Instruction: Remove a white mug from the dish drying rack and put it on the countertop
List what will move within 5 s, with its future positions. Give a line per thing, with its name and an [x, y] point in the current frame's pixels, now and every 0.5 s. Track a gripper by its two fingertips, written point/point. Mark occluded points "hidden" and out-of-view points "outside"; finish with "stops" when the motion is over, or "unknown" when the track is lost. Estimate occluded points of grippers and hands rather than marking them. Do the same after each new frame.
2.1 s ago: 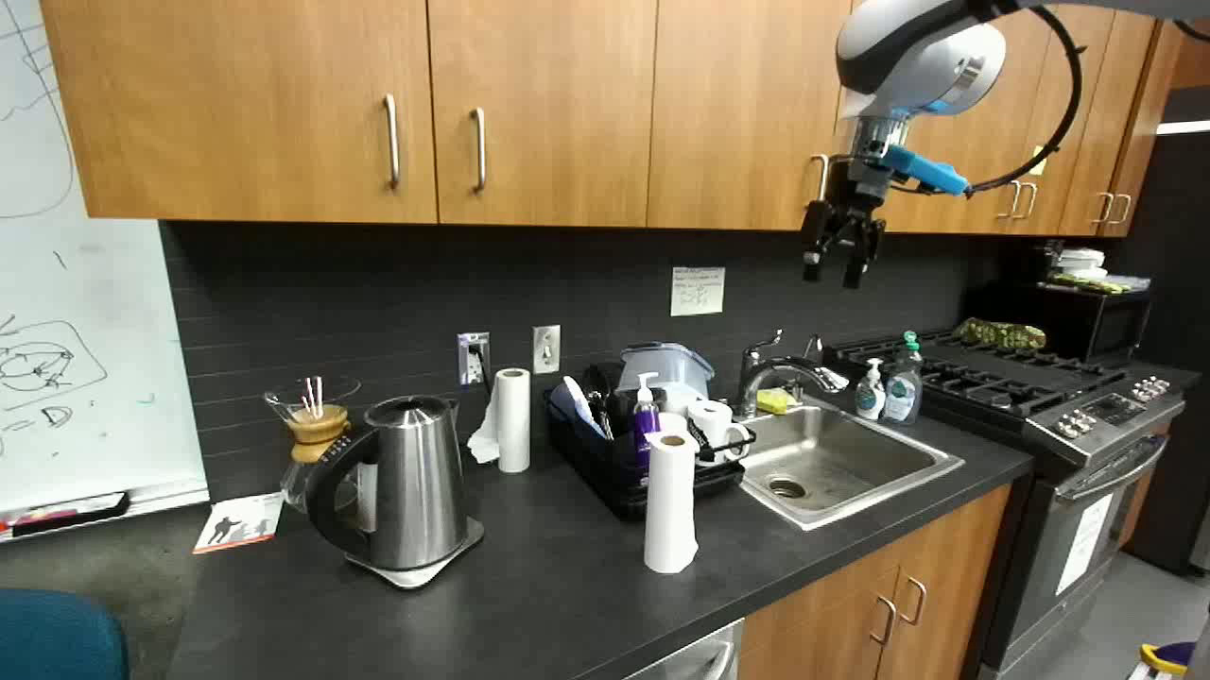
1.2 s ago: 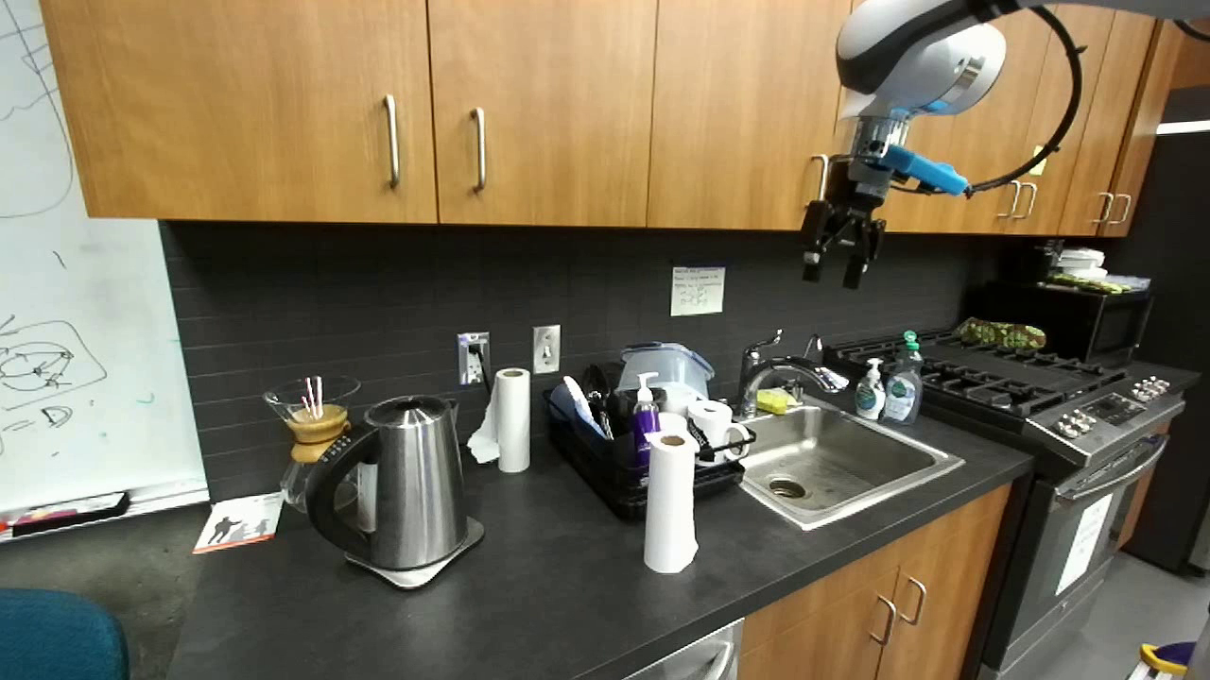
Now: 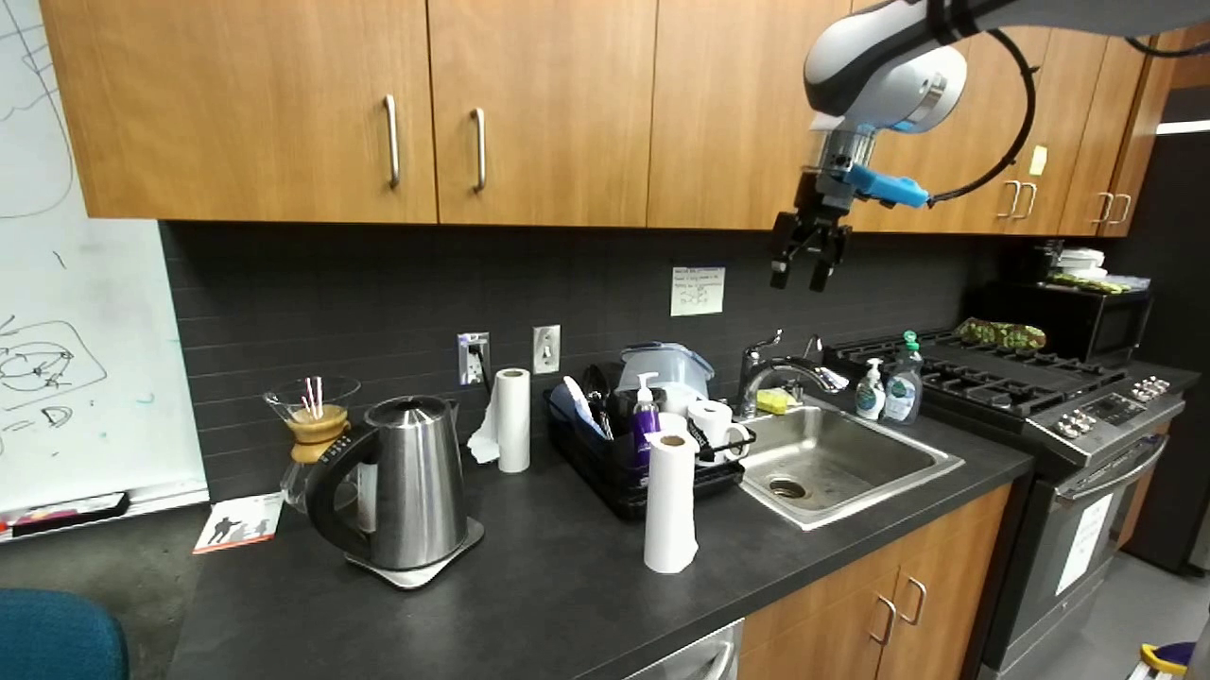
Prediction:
gripper: [814, 293]/[779, 291] [789, 322]/[755, 325] [773, 359]/[741, 371] [752, 366]/[721, 383] [745, 380]/[712, 398] [770, 413]/[738, 438] [797, 339]/[768, 363] [786, 325]/[755, 343] [800, 329]/[767, 334] [733, 354]/[699, 358] [695, 391]/[657, 399]

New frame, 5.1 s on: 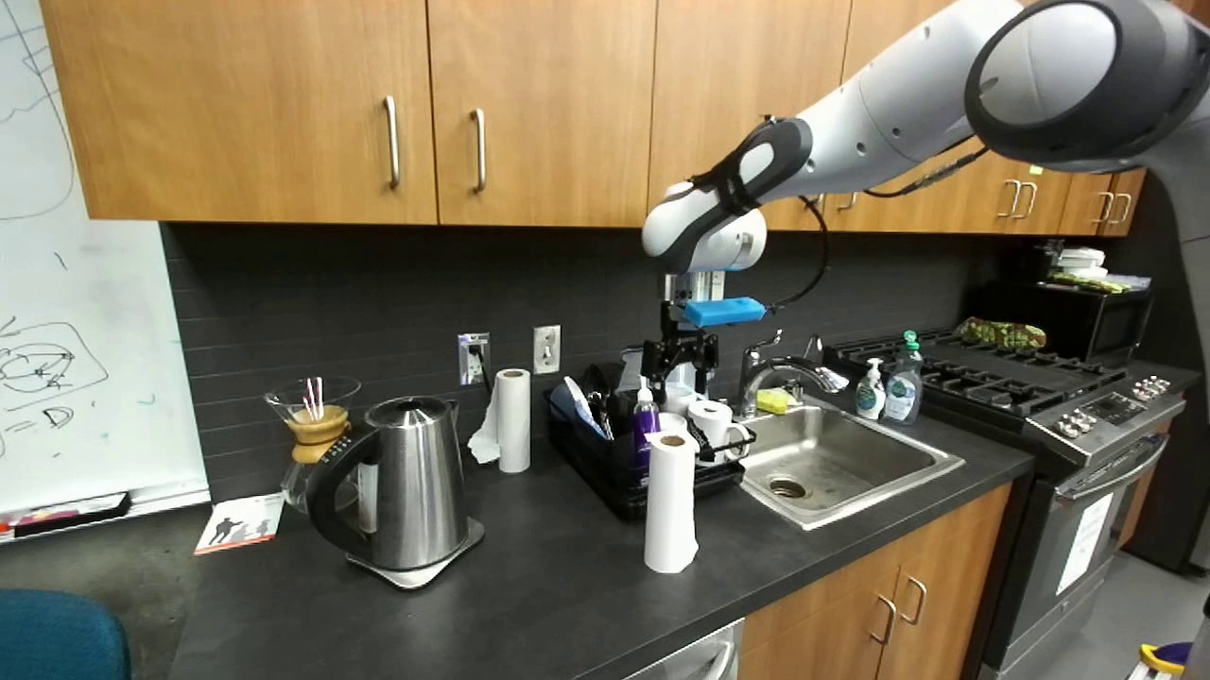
gripper: [699, 394]/[661, 403] [726, 402]/[690, 415] [737, 404]/[702, 421] [737, 405]/[703, 423] [737, 406]/[703, 423] [746, 400]/[714, 421] [757, 399]/[728, 422] [742, 426]/[714, 448] [747, 429]/[719, 450] [742, 432]/[729, 442] [739, 435]/[733, 439]

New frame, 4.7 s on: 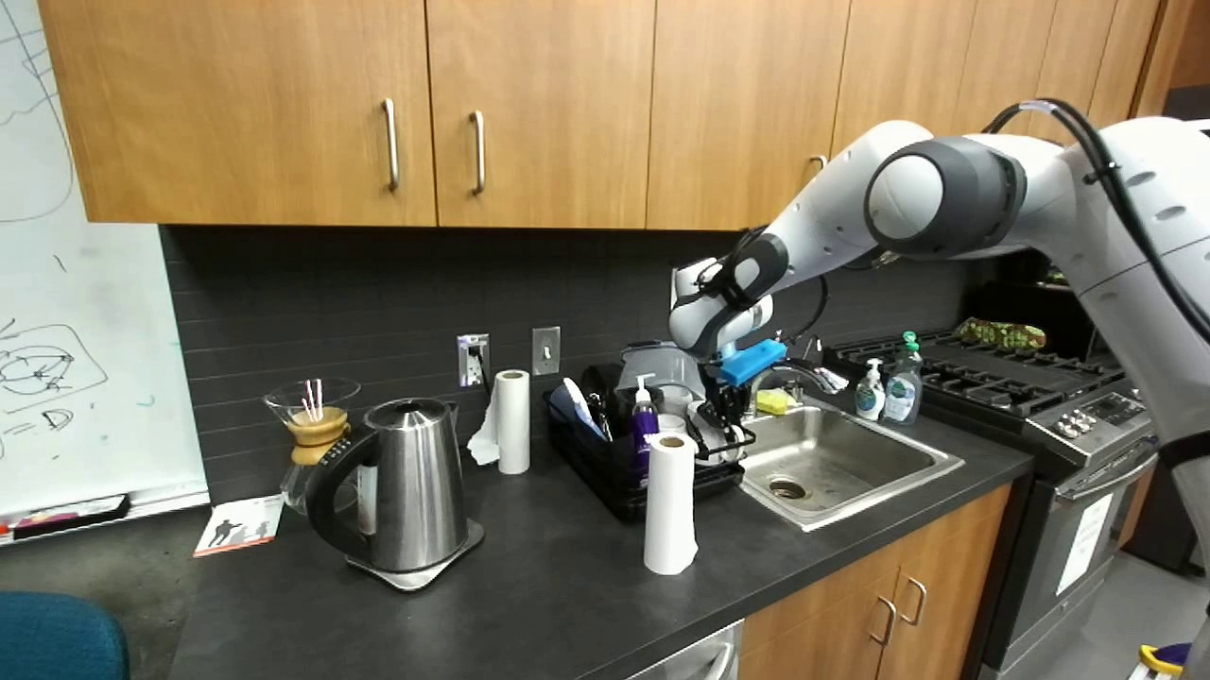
white mug: [711, 429] [711, 429] [711, 425] [710, 420] [710, 415] [712, 411] [716, 410] [719, 408] [725, 409] [733, 410] [742, 410]
translucent blue lid: [669, 366] [669, 366] [669, 365] [668, 363] [667, 361] [668, 360] [669, 363] [671, 366] [714, 409] [778, 473] [800, 495]
gripper: [740, 434]/[732, 440] [739, 435]/[733, 439] [738, 431]/[732, 435] [735, 419]/[729, 424] [734, 419]/[728, 423] [730, 394]/[723, 399] [733, 377]/[726, 381] [734, 391]/[728, 396] [744, 402]/[738, 407] [752, 397]/[745, 402] [758, 394]/[751, 398]

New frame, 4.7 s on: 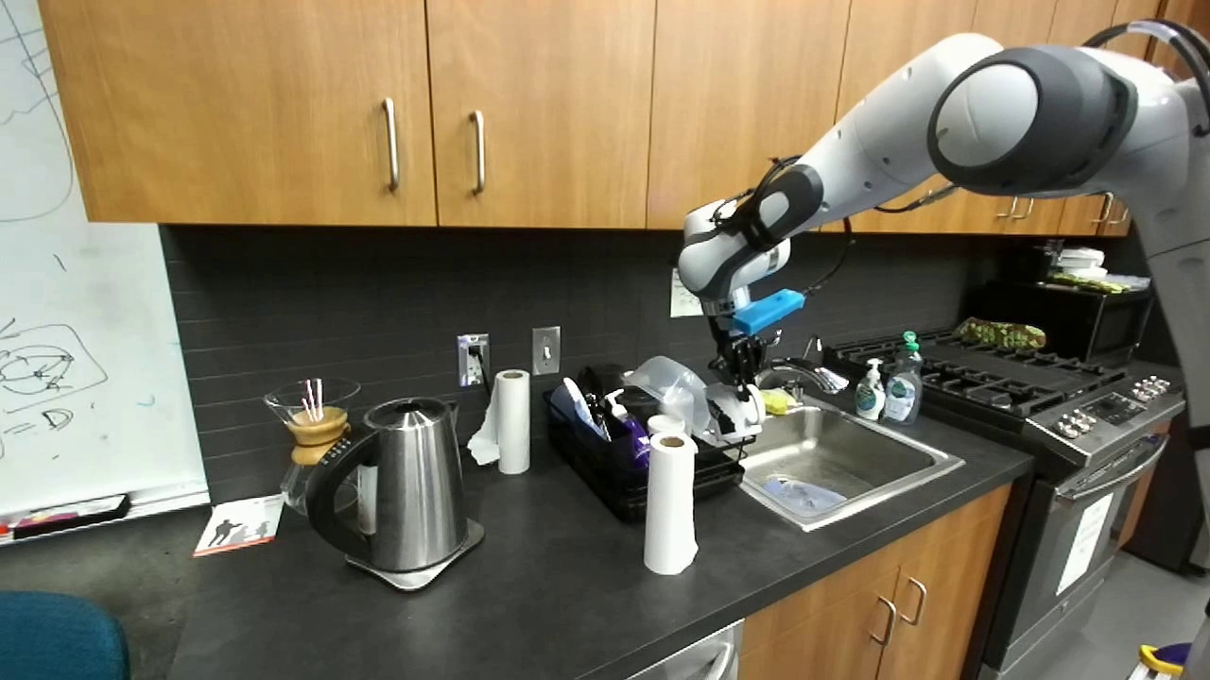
white mug: [735, 410] [746, 410] [756, 410] [769, 427] [769, 455] [750, 472] [732, 488] [725, 493] stops
gripper: [754, 395]/[747, 399] [761, 394]/[754, 399] [773, 392]/[765, 396] [788, 412]/[778, 416] [790, 443]/[780, 447] [766, 453]/[756, 457] [752, 477]/[742, 481] [742, 485]/[733, 489] [741, 482]/[724, 489] [748, 466]/[710, 481] [750, 456]/[709, 470]

